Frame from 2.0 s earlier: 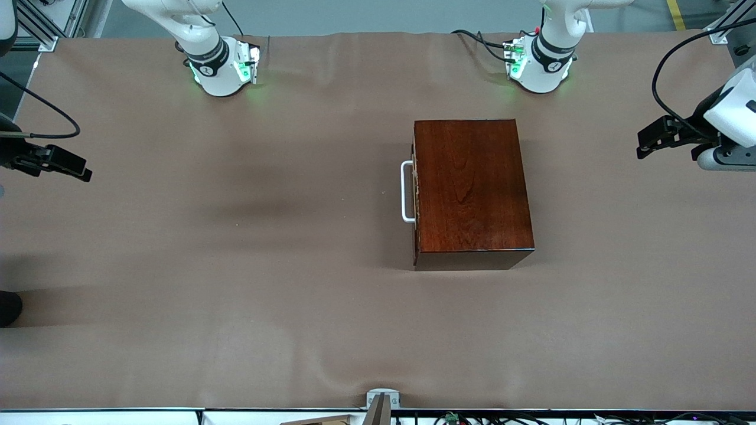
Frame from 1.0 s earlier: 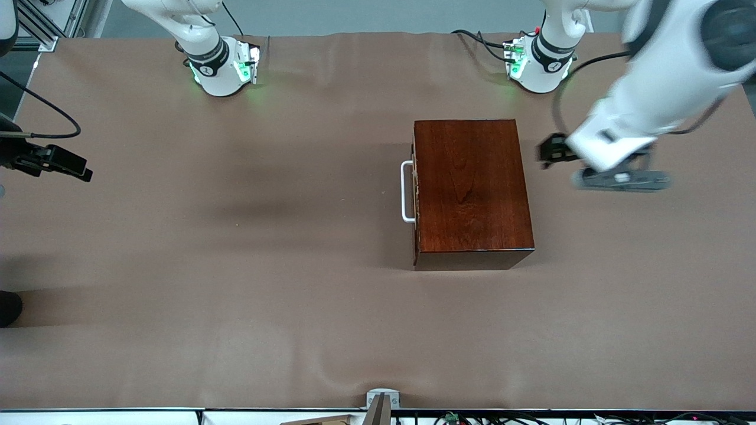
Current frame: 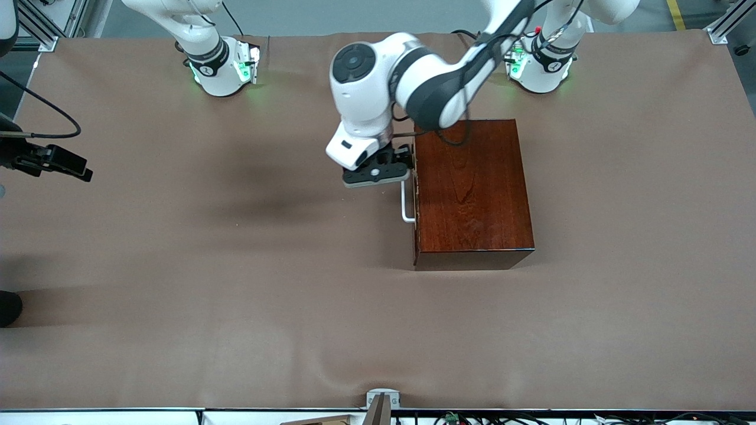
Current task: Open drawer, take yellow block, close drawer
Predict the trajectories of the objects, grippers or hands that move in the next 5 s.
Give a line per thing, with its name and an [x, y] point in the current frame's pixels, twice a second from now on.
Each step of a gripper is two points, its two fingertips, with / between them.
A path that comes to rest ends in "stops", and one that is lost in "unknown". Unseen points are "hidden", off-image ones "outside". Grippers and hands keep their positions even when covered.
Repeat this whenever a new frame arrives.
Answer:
wooden drawer with white handle: [462, 195] [462, 195] [462, 195] [462, 195] [452, 195] [440, 195] [439, 195] [436, 195] [431, 195] [420, 195] [403, 195]
yellow block: hidden hidden hidden hidden hidden [424, 220] [422, 220] [419, 220] [415, 220] [402, 220] [377, 221]
robot's left gripper: [363, 181]/[400, 176] [365, 192]/[399, 186] [373, 199]/[404, 189] [375, 200]/[406, 190] [363, 198]/[394, 190] [348, 199]/[380, 192] [346, 200]/[379, 193] [342, 199]/[374, 193] [340, 199]/[373, 193] [324, 196]/[358, 194] [290, 184]/[324, 188]

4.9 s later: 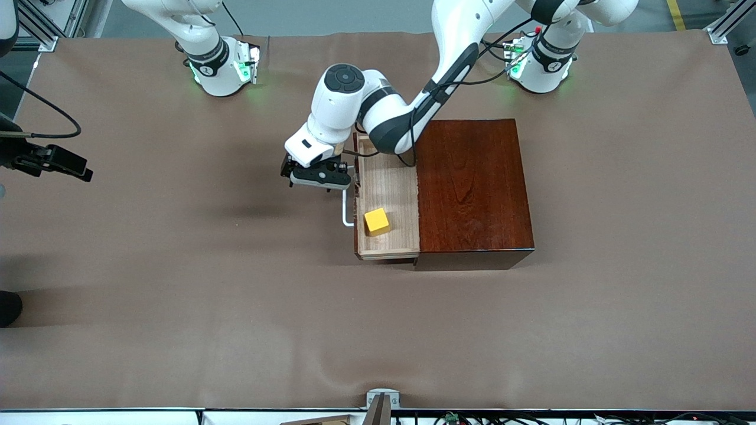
yellow block: [377, 221] [377, 221] [377, 221] [377, 221] [377, 221] [377, 221] [377, 221] [377, 221] [377, 221] [342, 217] [299, 212]
robot's left gripper: [291, 185]/[326, 189] [283, 188]/[319, 192] [328, 209]/[369, 206] [429, 224]/[471, 216] [545, 205]/[591, 201] [617, 168]/[668, 169] [638, 162]/[689, 161] [665, 143]/[718, 142] [659, 142]/[711, 142] [659, 143]/[711, 142] [650, 146]/[702, 146]
robot's right gripper: [42, 172]/[88, 177] [42, 172]/[88, 177] [51, 173]/[98, 176] [141, 166]/[184, 173] [271, 163]/[296, 193] [354, 171]/[356, 208] [375, 191]/[374, 225] [377, 199]/[376, 232] [384, 204]/[384, 232] [383, 202]/[383, 222] [361, 173]/[365, 196]

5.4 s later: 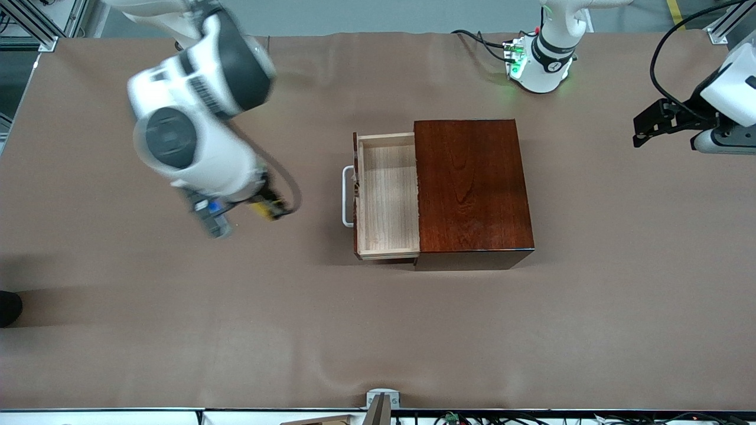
yellow block: [267, 209] [136, 236] [73, 270] [72, 289] [81, 294] stops
robot's left gripper: [637, 144]/[690, 146] [632, 143]/[686, 146] [632, 143]/[685, 146] [633, 144]/[687, 146] [633, 144]/[686, 147] [567, 161]/[615, 155] [448, 163]/[490, 151] [348, 174]/[379, 155] [321, 184]/[337, 156] [336, 206]/[339, 176] [344, 209]/[345, 180]
robot's right gripper: [272, 184]/[286, 204] [124, 217]/[145, 227] [52, 258]/[73, 262] [72, 283]/[91, 286] [82, 286]/[99, 291] [81, 284]/[97, 290] [75, 281]/[92, 287] [65, 282]/[93, 291] [33, 258]/[65, 267] [53, 210]/[91, 219] [74, 188]/[116, 192]

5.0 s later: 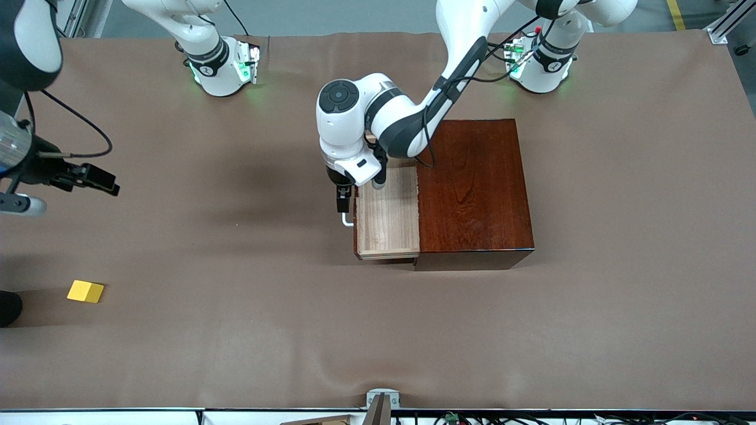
wooden drawer with white handle: [403, 195] [405, 195] [423, 195] [442, 195] [462, 195] stops
robot's left gripper: [344, 209]/[346, 180] [352, 205]/[353, 174] [371, 205]/[370, 174] [389, 206]/[386, 174] [411, 206]/[406, 173] [413, 205]/[408, 173] [406, 198]/[403, 164] [456, 223]/[460, 184] [562, 254]/[572, 212] [629, 237]/[649, 199] [638, 186]/[674, 164]
robot's right gripper: [73, 187]/[115, 191] [46, 172]/[91, 173] [46, 172]/[91, 173] [40, 172]/[86, 173] [43, 173]/[89, 173] [39, 173]/[85, 174] stops

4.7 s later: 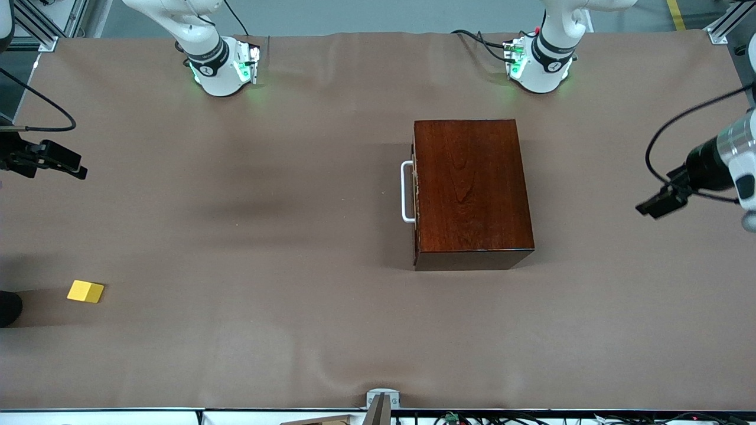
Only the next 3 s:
robot's left gripper: [641, 211]/[670, 180] [656, 168]/[696, 154] [638, 146]/[687, 144] [650, 140]/[701, 138] [626, 137]/[677, 137] [618, 130]/[669, 133] [620, 134]/[671, 136]

